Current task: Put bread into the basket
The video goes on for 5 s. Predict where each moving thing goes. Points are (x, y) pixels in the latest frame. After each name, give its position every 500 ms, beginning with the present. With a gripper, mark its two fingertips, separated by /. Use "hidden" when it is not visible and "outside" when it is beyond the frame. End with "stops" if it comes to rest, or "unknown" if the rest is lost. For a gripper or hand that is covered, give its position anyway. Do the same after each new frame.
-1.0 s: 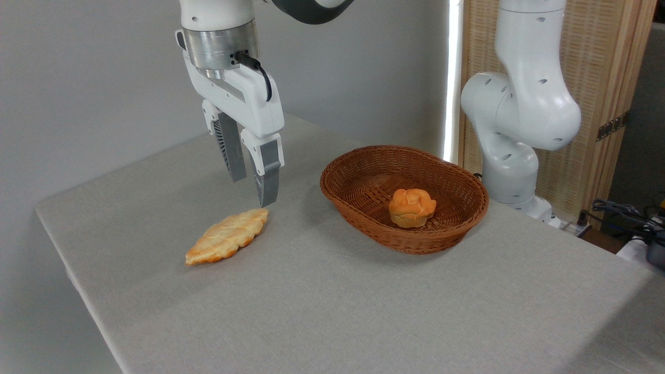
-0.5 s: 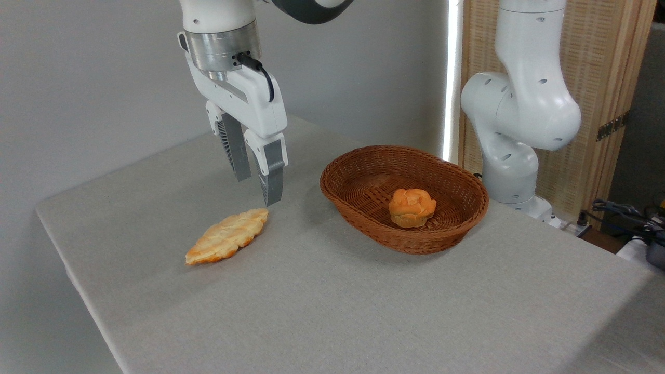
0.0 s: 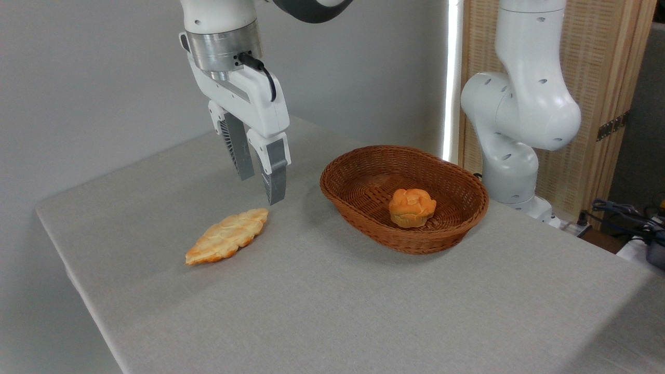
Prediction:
golden croissant bread: (226, 237) (226, 237) (226, 237) (226, 237) (226, 237) (226, 237) (226, 237) (227, 238) (237, 216) (284, 193) (353, 172)
robot gripper: (247, 178)/(276, 202) (253, 177)/(282, 201) (252, 175)/(281, 200) (251, 183)/(279, 208) (237, 201)/(264, 225) (220, 221)/(247, 244) (216, 225)/(243, 247) (220, 227)/(240, 243) (230, 205)/(247, 218) (275, 181)/(292, 194) (343, 162)/(360, 173)

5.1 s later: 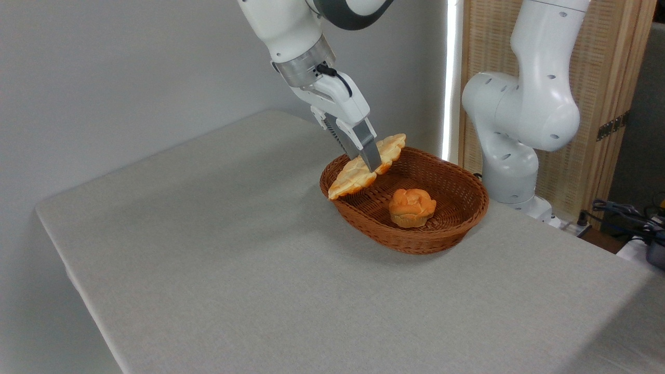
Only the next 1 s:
golden croissant bread: (367, 167) (369, 177) (372, 187)
robot gripper: (356, 158)/(374, 169) (328, 160)/(351, 175) (299, 163)/(328, 182)

